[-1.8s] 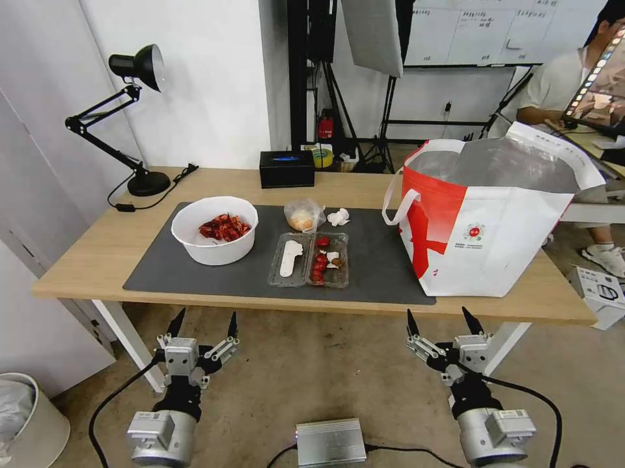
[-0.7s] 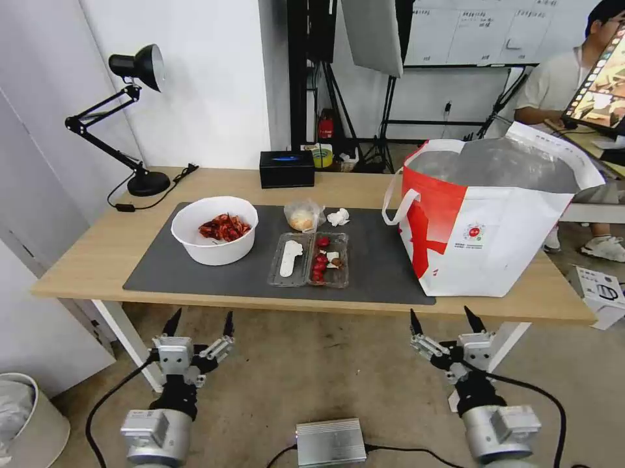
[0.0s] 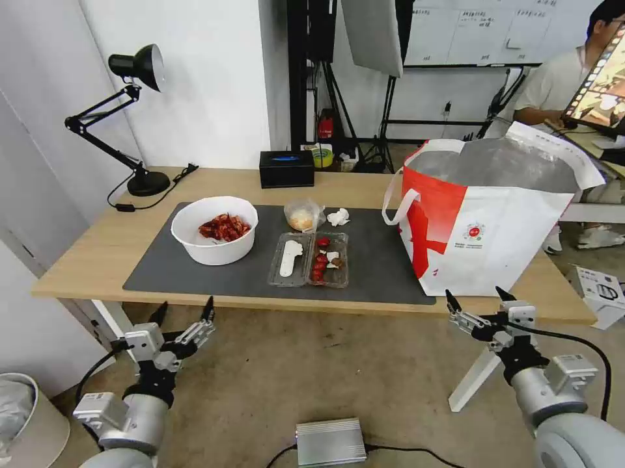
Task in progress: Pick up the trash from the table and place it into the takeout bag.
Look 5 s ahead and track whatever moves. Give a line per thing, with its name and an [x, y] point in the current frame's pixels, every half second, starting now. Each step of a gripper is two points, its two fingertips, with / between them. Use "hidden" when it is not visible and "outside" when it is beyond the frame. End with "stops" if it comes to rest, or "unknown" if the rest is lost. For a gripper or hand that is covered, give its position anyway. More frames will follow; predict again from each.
clear plastic clamshell container: [310, 260] [310, 260] [310, 260] [310, 260] [310, 260] [310, 260] [310, 260] [310, 259] [311, 256] [317, 254] [326, 254]
robot's left gripper: [163, 306]/[211, 299] [187, 301]/[229, 294] [213, 290]/[246, 281] [248, 287]/[273, 270] [277, 280]/[301, 259] [289, 290]/[314, 267] [284, 292]/[309, 267] [284, 288]/[309, 263] [288, 282]/[312, 258] [291, 265]/[315, 244] [306, 260]/[335, 249]

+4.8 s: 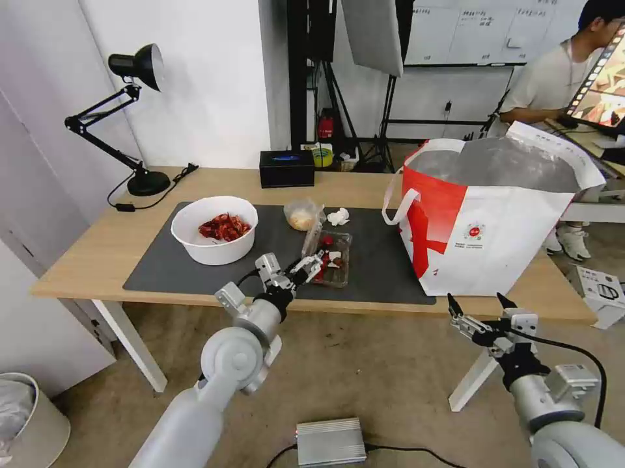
robot's left gripper: [299, 261]/[325, 244] [316, 257]/[346, 253] [310, 246]/[331, 252] [319, 256]/[323, 258] [330, 261]/[330, 261] stops
robot's right gripper: [499, 297]/[449, 297] [497, 300]/[448, 298] [489, 303]/[443, 298] [455, 291]/[422, 280] [429, 272]/[407, 254] [400, 266]/[381, 245] [376, 263]/[358, 242] [364, 261]/[346, 239] [354, 265]/[337, 241] [348, 264]/[331, 240] [344, 264]/[326, 239]

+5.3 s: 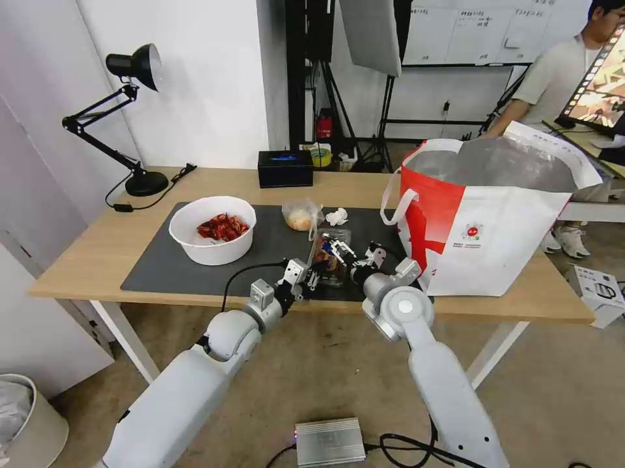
clear plastic clamshell container: [329, 257] [326, 258] [325, 256] [326, 258] [339, 250] [372, 206] [432, 152] [506, 115] [519, 129] [499, 158] hidden
robot's left gripper: [327, 261]/[327, 262] [328, 263]/[328, 263] [314, 248]/[328, 256] [264, 242]/[297, 257] [230, 260]/[267, 274] [223, 266]/[260, 280] [215, 265]/[253, 278] [212, 270]/[251, 283] [215, 269]/[253, 282] [217, 274]/[255, 287] [218, 275]/[257, 288]
robot's right gripper: [343, 265]/[326, 243] [337, 262]/[329, 253] [334, 260]/[334, 259] [335, 257]/[335, 256] [347, 245]/[346, 245] [364, 216]/[364, 215] [444, 146]/[444, 146] [532, 104]/[532, 104] [550, 117]/[550, 117] [514, 155]/[514, 155] [509, 170]/[507, 159]

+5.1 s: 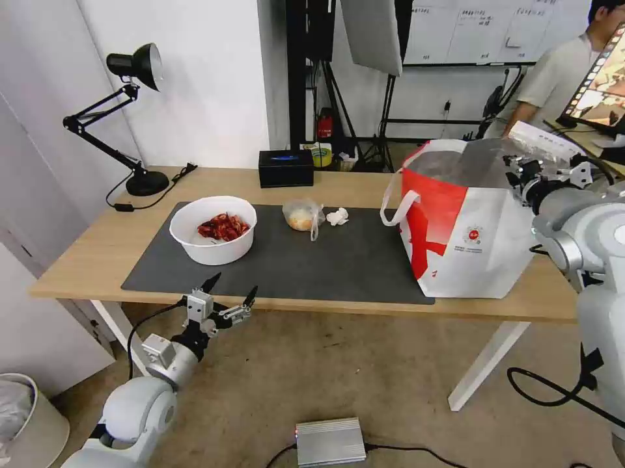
robot's left gripper: [218, 275]/[257, 288] [217, 274]/[256, 287] [213, 275]/[252, 288] [210, 274]/[250, 286] [209, 273]/[249, 284] [202, 276]/[242, 283] [198, 278]/[239, 286] [200, 279]/[240, 288] [201, 281]/[241, 289] [200, 284]/[240, 291] [198, 288]/[238, 295]
robot's right gripper: [510, 174]/[507, 157] [513, 177]/[504, 142] [533, 137]/[510, 112] [514, 153]/[473, 142] [494, 228]/[447, 225] [486, 261]/[439, 258] [469, 279]/[424, 278] [461, 282]/[417, 282] [441, 274]/[400, 275] [406, 257]/[369, 260] [389, 224]/[354, 226]

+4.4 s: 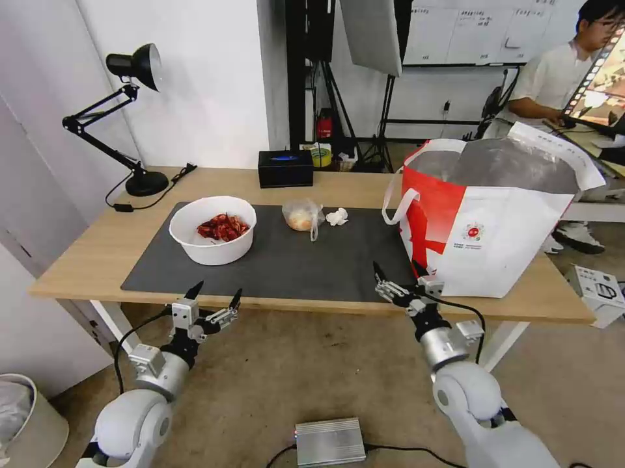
robot's right gripper: [412, 262]/[375, 264] [392, 228]/[357, 230] [380, 203]/[346, 203] [375, 197]/[342, 196] [361, 203]/[329, 203] [364, 206]/[331, 206] [362, 210]/[331, 209] [361, 212]/[330, 210] [353, 215]/[339, 213] [351, 217]/[340, 216] [345, 218]/[345, 218]

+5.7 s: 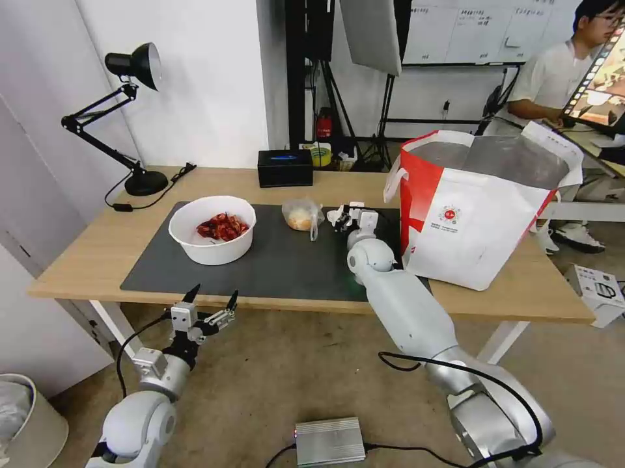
crumpled white tissue: [337, 214] [338, 195] [343, 164] [381, 121] [457, 110] [509, 113] [517, 137] [517, 147] hidden hidden hidden
robot's right gripper: [344, 214]/[344, 214] [345, 193]/[344, 193] [346, 159]/[346, 159] [390, 108]/[390, 108] [469, 88]/[468, 88] [525, 107]/[525, 107] [528, 133]/[528, 133] [530, 147]/[524, 147] [545, 149]/[511, 145] [504, 131]/[458, 131] [474, 199]/[424, 207]

